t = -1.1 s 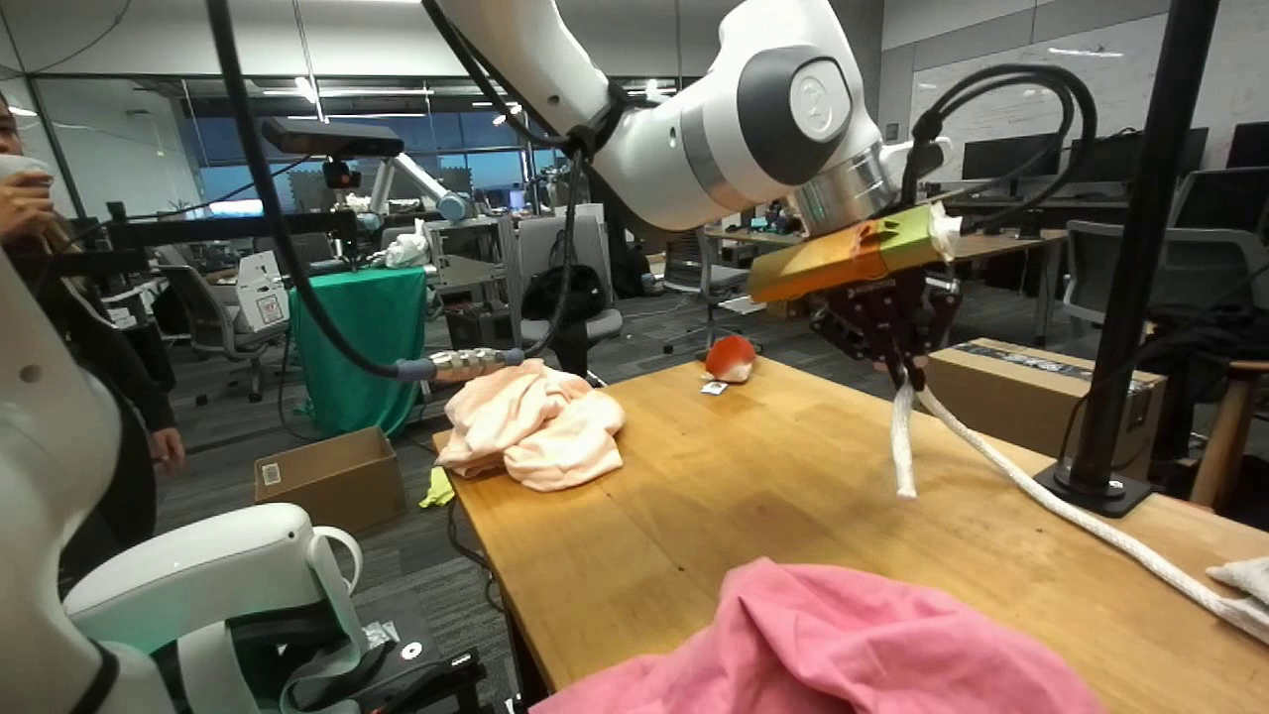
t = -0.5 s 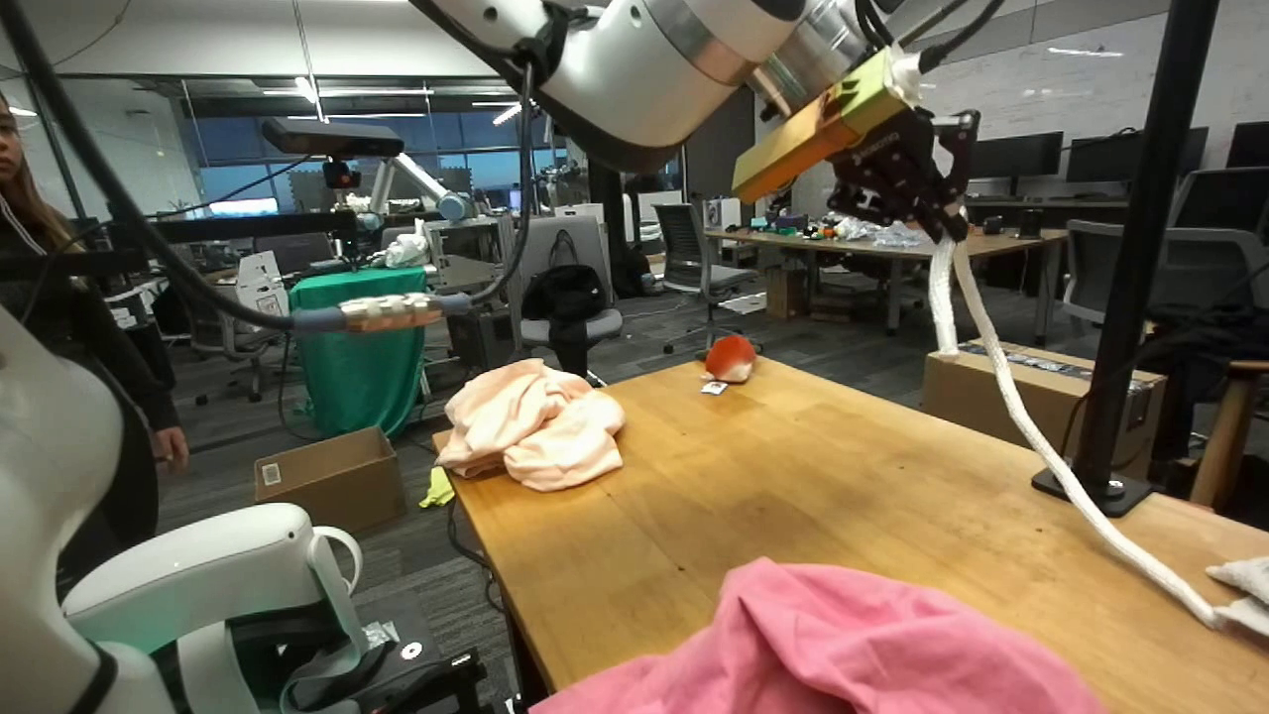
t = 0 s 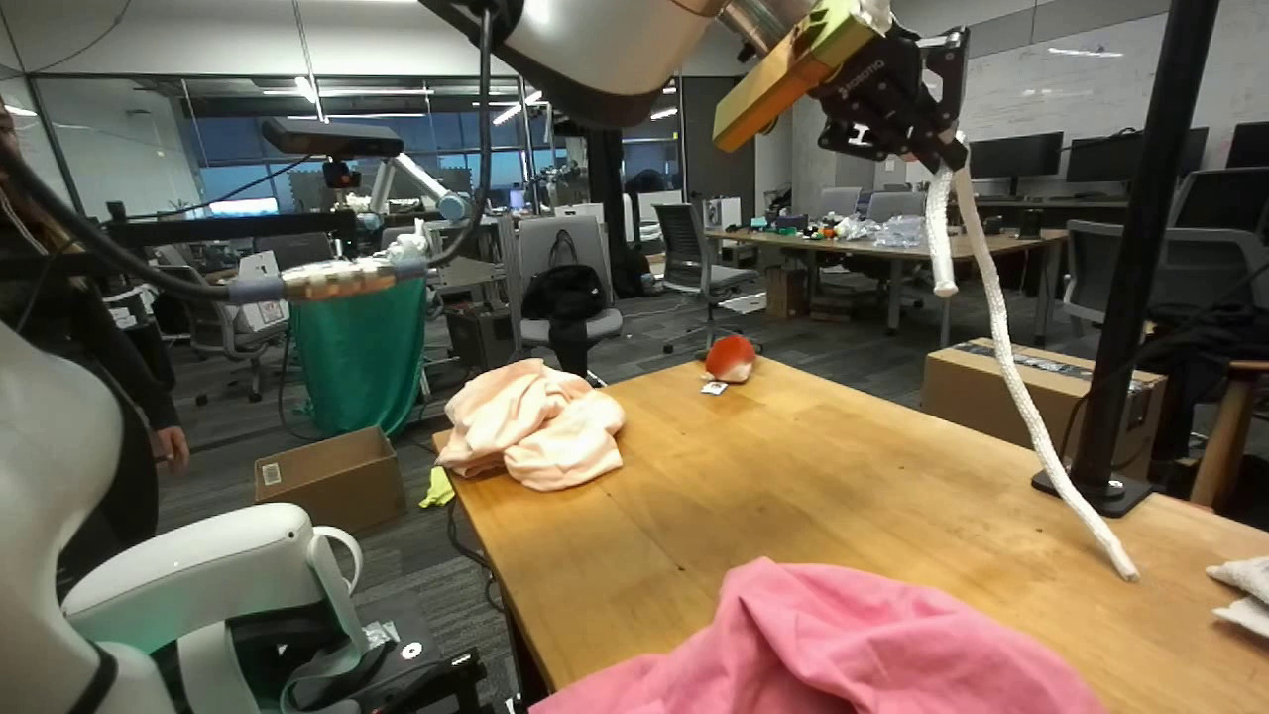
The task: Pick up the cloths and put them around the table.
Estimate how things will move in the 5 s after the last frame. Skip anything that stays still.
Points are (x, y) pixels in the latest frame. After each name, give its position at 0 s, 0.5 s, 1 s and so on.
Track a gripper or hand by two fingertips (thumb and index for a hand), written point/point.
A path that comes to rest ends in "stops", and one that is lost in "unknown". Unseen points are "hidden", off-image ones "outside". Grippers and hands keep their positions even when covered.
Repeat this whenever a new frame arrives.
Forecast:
white rope: (1007, 365) (914, 413) (869, 416) (857, 441) (890, 474) (909, 481) (916, 485) (920, 490) stops
human hand on the left: (4, 109)/(14, 123) (10, 98)/(25, 103) (20, 101)/(44, 107) (94, 172)/(136, 183) (145, 198)/(182, 212) (158, 241)/(188, 246) (160, 268)/(196, 276) (163, 287)/(204, 297) (171, 291)/(211, 300) (178, 278)/(210, 286) (184, 254)/(204, 262)
gripper: (958, 162)/(947, 167) (846, 235)/(837, 237) (796, 235)/(786, 237) (786, 268)/(776, 269) (812, 346)/(803, 346) (842, 369)/(833, 368) (889, 404)/(880, 402) (919, 459)/(909, 457) (928, 480)/(918, 477) (936, 488)/(904, 477) (920, 472)/(849, 448)

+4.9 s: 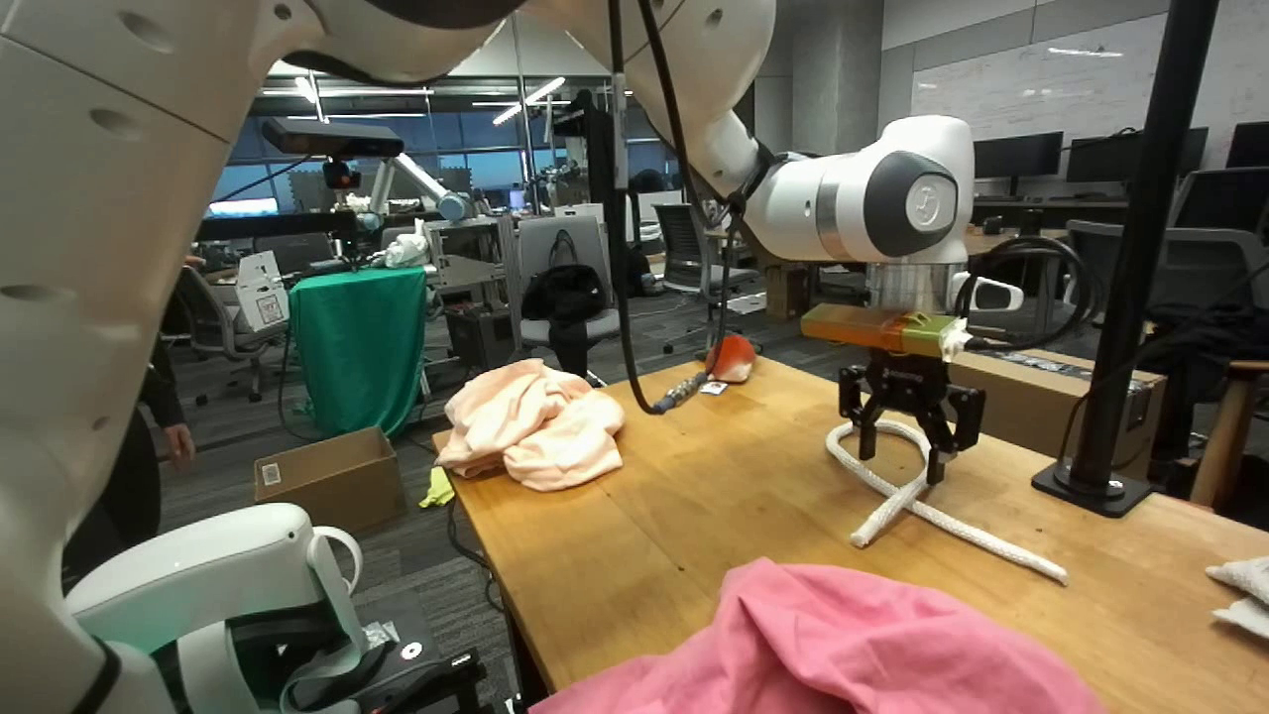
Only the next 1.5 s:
gripper: (933, 483)/(871, 462) (846, 409)/(775, 386) (782, 329)/(710, 308) (752, 279)/(677, 263)

